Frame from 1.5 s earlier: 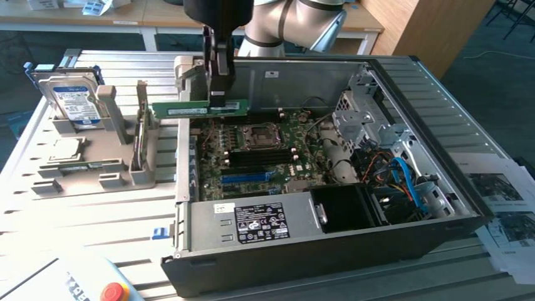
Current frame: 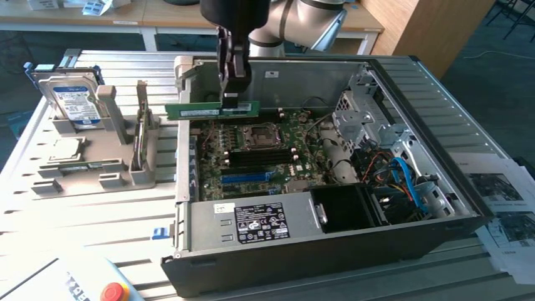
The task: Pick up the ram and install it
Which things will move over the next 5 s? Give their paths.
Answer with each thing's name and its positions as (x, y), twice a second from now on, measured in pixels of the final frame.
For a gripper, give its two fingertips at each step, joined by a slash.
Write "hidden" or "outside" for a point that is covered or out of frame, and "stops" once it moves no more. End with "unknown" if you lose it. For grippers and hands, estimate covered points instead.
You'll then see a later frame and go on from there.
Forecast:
green RAM stick: (212, 110) (216, 110) (220, 111) (225, 112) (229, 112) (232, 113) (237, 113) (241, 114) (246, 115) (250, 115) (256, 115)
gripper: (224, 113)/(224, 114) (228, 114)/(228, 115) (232, 115)/(232, 115) (236, 115)/(236, 116) (240, 116)/(240, 117) (245, 117)/(245, 118) (249, 117)/(249, 118) (253, 118)/(253, 119) (258, 119)/(258, 120) (262, 120)/(262, 120) (267, 120)/(267, 121)

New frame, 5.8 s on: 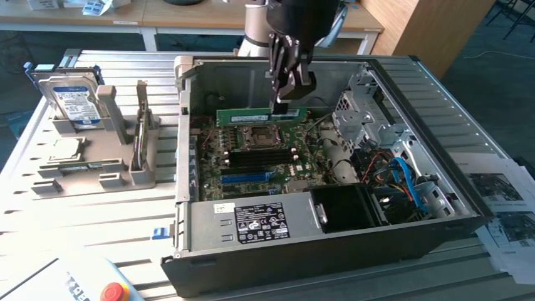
green RAM stick: (262, 117) (264, 117) (266, 117) (267, 115) (267, 112) (268, 110) stops
gripper: (274, 122)/(274, 123) (279, 123)/(279, 123) (279, 123)/(279, 123) (279, 123)/(279, 123) (282, 116)/(282, 117) stops

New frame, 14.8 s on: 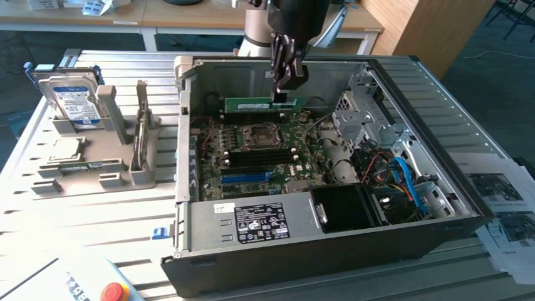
green RAM stick: (263, 105) (263, 107) (263, 108) (263, 110) (263, 111) (262, 113) (262, 115) (262, 117) (262, 120) stops
gripper: (281, 113)/(281, 114) (280, 115)/(280, 116) (280, 117)/(280, 118) (280, 119)/(280, 119) (280, 120)/(280, 121) (280, 122)/(280, 123) (279, 124)/(279, 125) (279, 127)/(279, 128) (279, 129)/(279, 130) (278, 132)/(278, 132) (278, 134)/(278, 135)

